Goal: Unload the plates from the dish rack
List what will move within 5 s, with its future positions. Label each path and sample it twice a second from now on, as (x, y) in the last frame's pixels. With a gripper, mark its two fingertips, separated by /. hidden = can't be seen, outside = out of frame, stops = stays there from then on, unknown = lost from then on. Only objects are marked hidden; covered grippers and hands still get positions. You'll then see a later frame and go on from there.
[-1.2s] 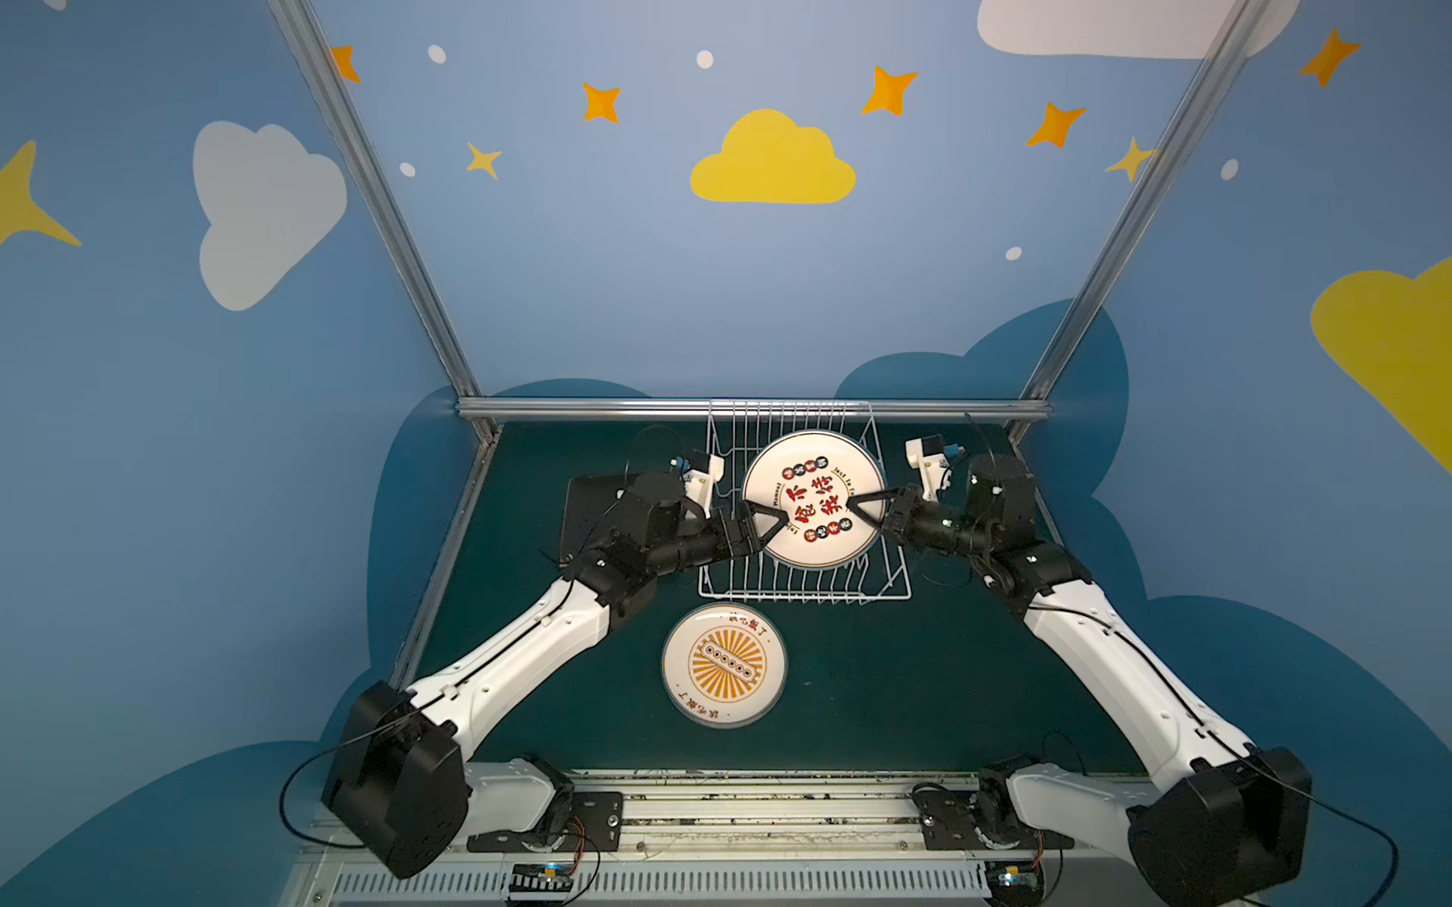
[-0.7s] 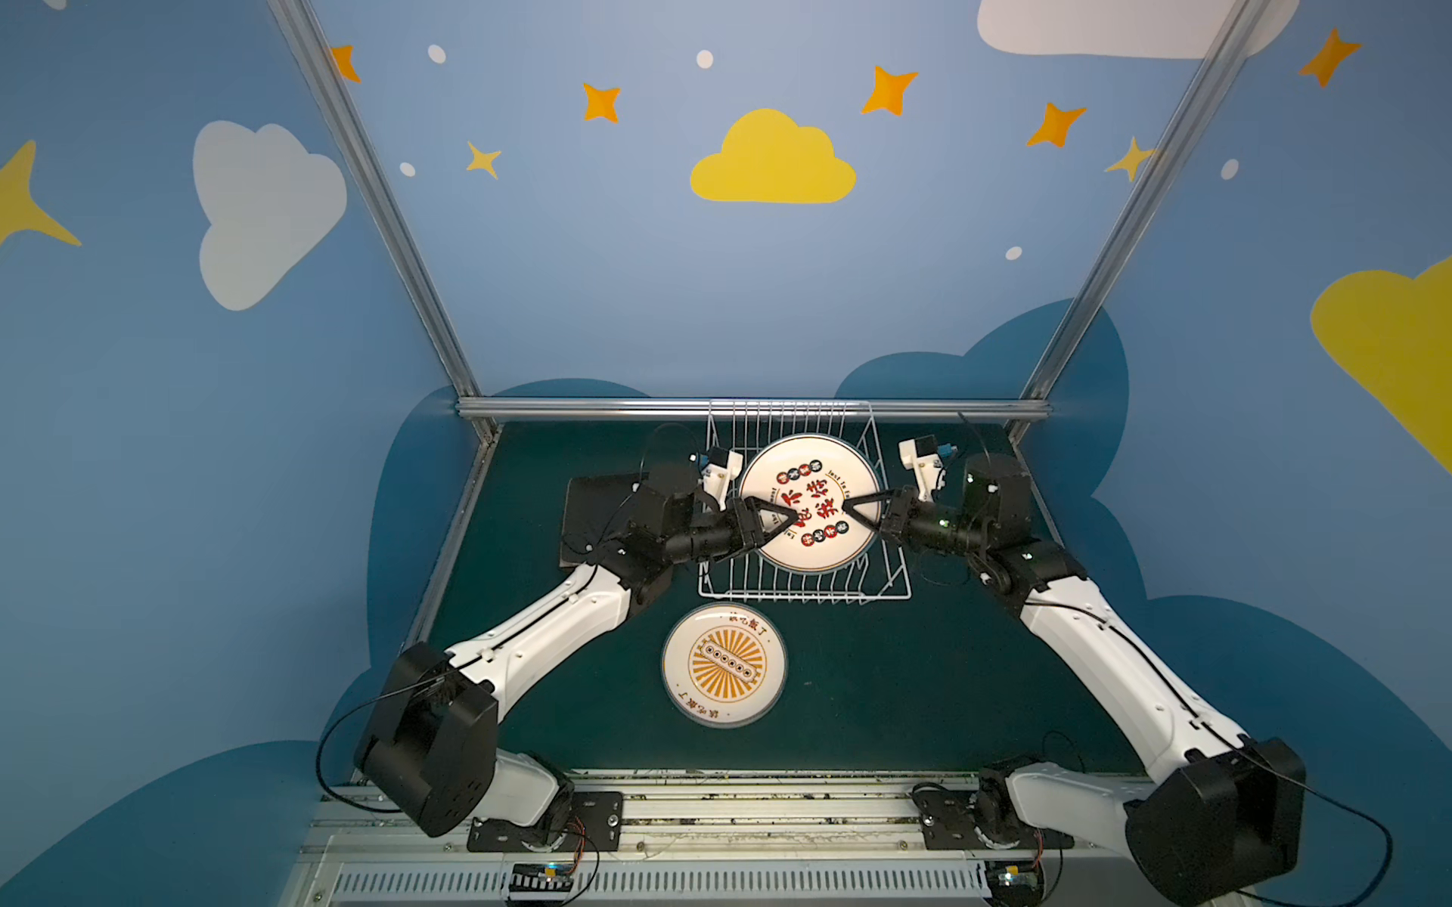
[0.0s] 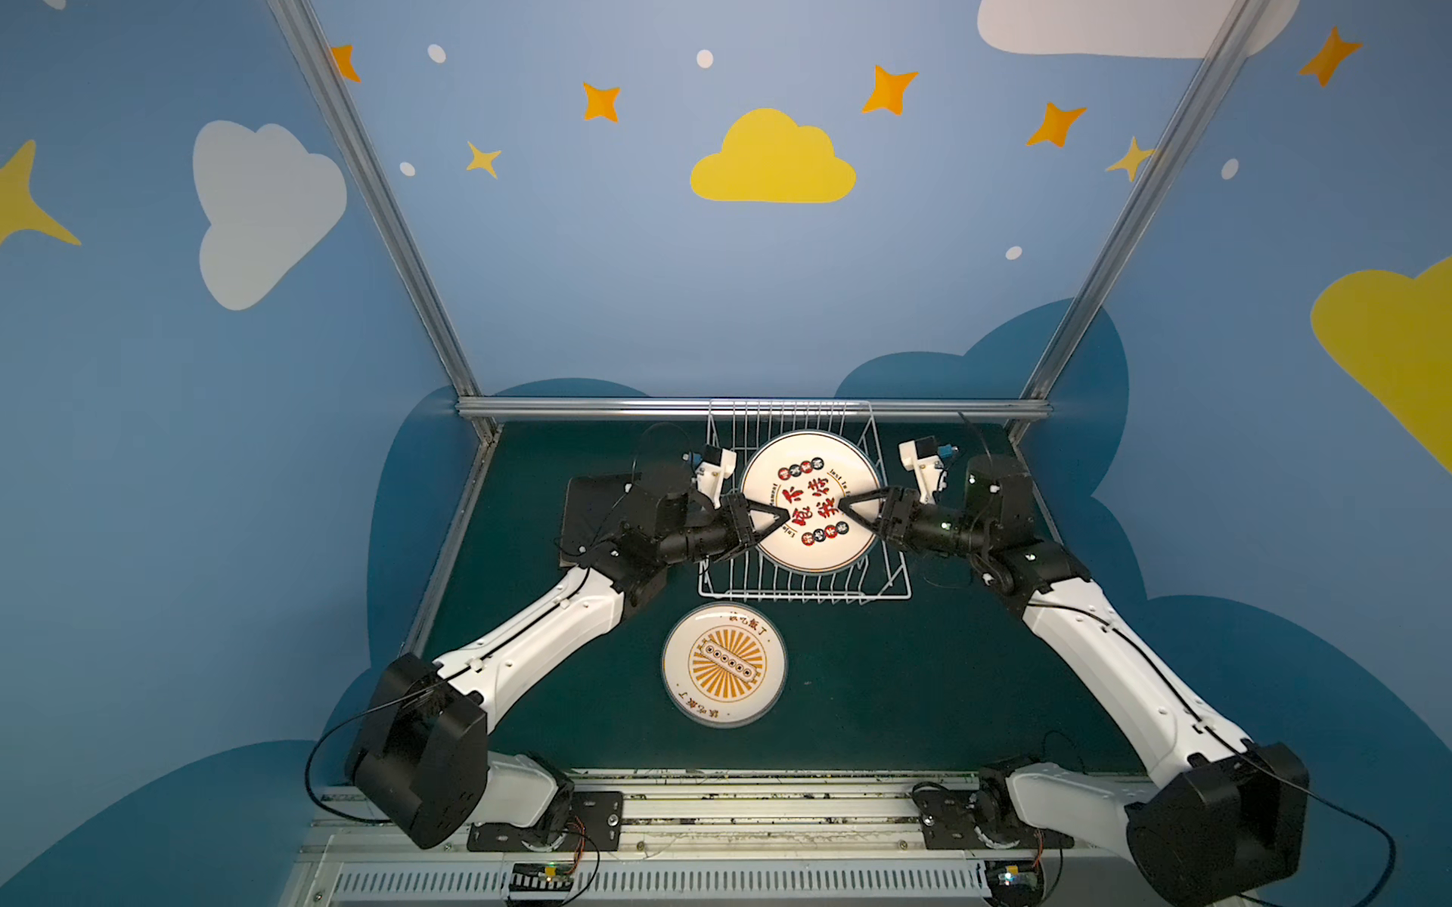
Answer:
white plate with red characters: (810, 501) (761, 570) (713, 639) (701, 679) (708, 678) (713, 669) stops
left gripper: (789, 515)/(783, 522) (742, 583)/(735, 590) (694, 651)/(687, 658) (683, 690)/(676, 695) (691, 686)/(683, 692) (705, 664)/(692, 673) (717, 645)/(701, 656) (720, 646)/(703, 626) (723, 649)/(709, 612) (721, 655)/(713, 618) (712, 641)/(705, 605)
right gripper: (837, 501)/(844, 510) (841, 540)/(850, 552) (845, 579)/(856, 594) (842, 601)/(858, 618) stops

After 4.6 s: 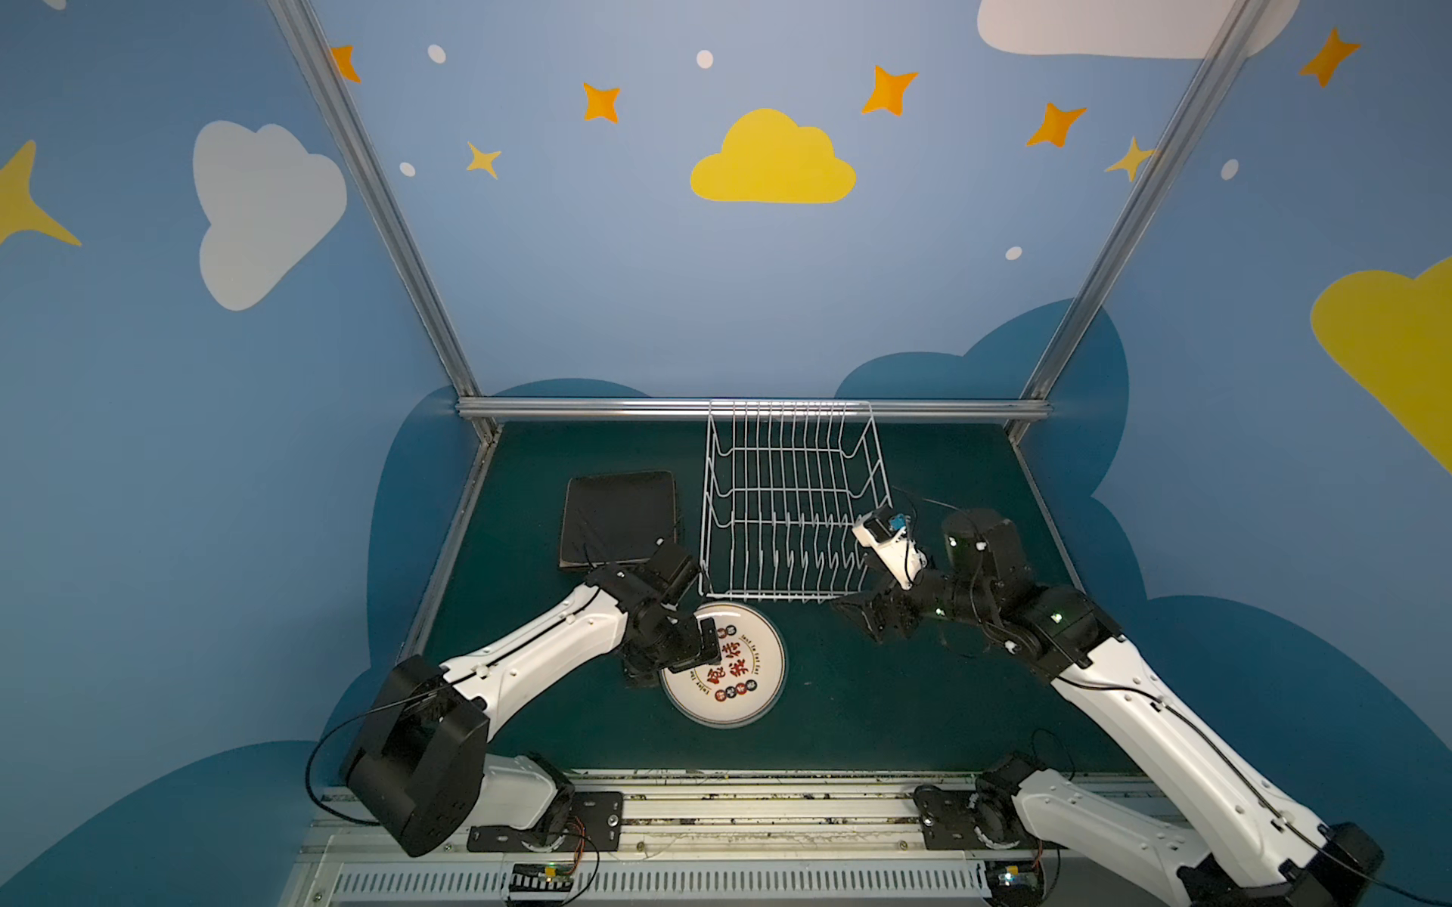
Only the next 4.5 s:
left gripper: (719, 658)/(712, 619) (710, 637)/(703, 601) (632, 599)/(629, 575) (602, 608)/(594, 584) (594, 605)/(585, 580) (603, 585)/(597, 562) (610, 583)/(603, 559) stops
right gripper: (828, 601)/(849, 621) (837, 596)/(858, 621) (925, 546)/(926, 585) (954, 555)/(946, 586) (958, 556)/(948, 582) (941, 549)/(935, 576) stops

